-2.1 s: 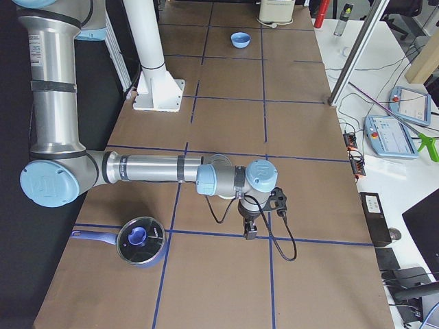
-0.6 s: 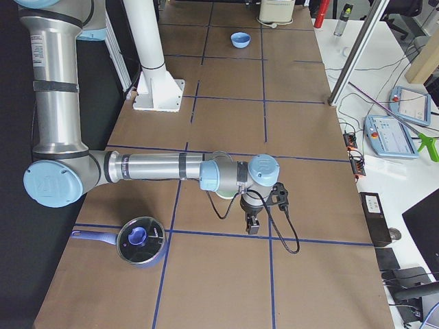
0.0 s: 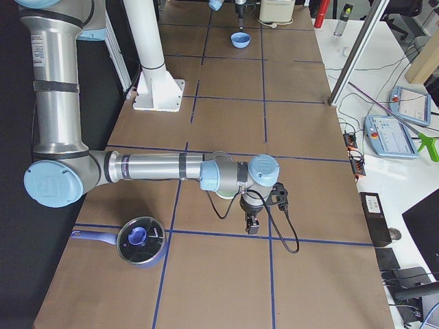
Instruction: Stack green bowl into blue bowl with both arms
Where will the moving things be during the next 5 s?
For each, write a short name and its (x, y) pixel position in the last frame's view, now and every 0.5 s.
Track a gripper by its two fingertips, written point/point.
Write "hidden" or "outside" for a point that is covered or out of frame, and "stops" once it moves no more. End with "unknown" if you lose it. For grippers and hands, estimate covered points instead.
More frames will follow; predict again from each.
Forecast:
blue bowl: (241, 40) (240, 41) (240, 42) (240, 57) (240, 77) (239, 85) (238, 91) stops
robot's left gripper: (243, 28)/(243, 34) (241, 34)/(241, 39) (241, 38)/(241, 38) (248, 42)/(248, 43) (239, 71)/(240, 71) (237, 87)/(237, 88) (237, 88)/(237, 89) (239, 66)/(240, 74) (253, 20)/(249, 28) outside/(243, 0) outside
robot's right gripper: (244, 206)/(248, 229) (243, 207)/(247, 230) (243, 207)/(247, 230) (243, 207)/(247, 230) (243, 207)/(247, 230) (243, 206)/(247, 229) (243, 206)/(247, 229) (247, 200)/(252, 223) (252, 185)/(258, 206) (252, 180)/(257, 201) (244, 182)/(246, 202)

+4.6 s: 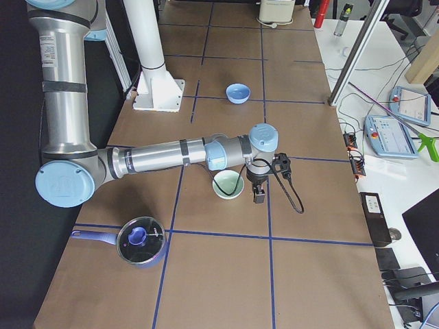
green bowl: (228, 184) (228, 184) (230, 178) (238, 160) (246, 141) (247, 124) (242, 107) (238, 91) stops
robot's right gripper: (251, 180)/(256, 201) (242, 183)/(243, 203) (226, 192)/(227, 209) (225, 193)/(226, 198) (237, 174)/(237, 175) (247, 118)/(247, 118) (238, 96)/(238, 97) (234, 98)/(234, 98) (234, 98)/(233, 100) (241, 92)/(237, 101) (261, 110)/(260, 124)

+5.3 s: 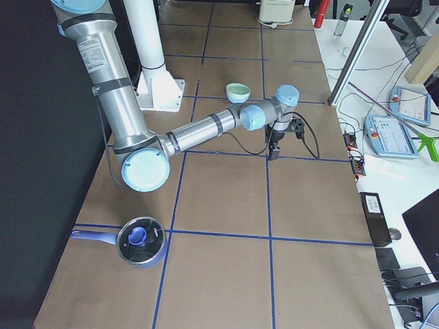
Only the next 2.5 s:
robot's right gripper: (267, 141)/(269, 157) (245, 199)/(251, 220) (232, 208)/(237, 230) stops

